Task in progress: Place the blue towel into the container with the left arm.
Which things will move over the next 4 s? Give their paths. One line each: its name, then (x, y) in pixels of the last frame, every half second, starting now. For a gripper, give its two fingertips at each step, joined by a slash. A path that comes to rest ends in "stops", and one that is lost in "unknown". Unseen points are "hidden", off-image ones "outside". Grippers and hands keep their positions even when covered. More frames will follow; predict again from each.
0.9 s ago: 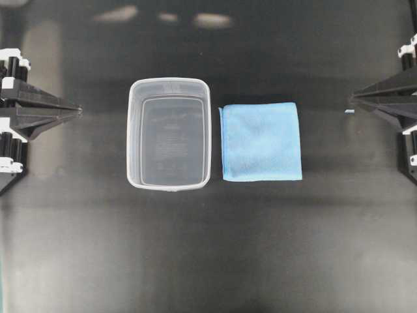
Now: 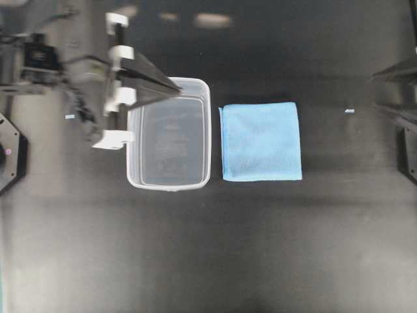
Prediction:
blue towel: (261, 142) (261, 142) (261, 142) (263, 141) (270, 133) (249, 127) (191, 124) (171, 128) (174, 136)
left gripper: (181, 89)/(180, 93) (210, 103)/(209, 111) (238, 117)/(237, 129) (262, 127)/(261, 141) (268, 123)/(267, 131) (246, 119)/(245, 124) (186, 115)/(185, 120) (165, 118)/(165, 123) (171, 105)/(169, 139)
right gripper: (369, 79)/(374, 106) (379, 74)/(384, 107) (388, 68)/(395, 107) (397, 64)/(404, 108) stops

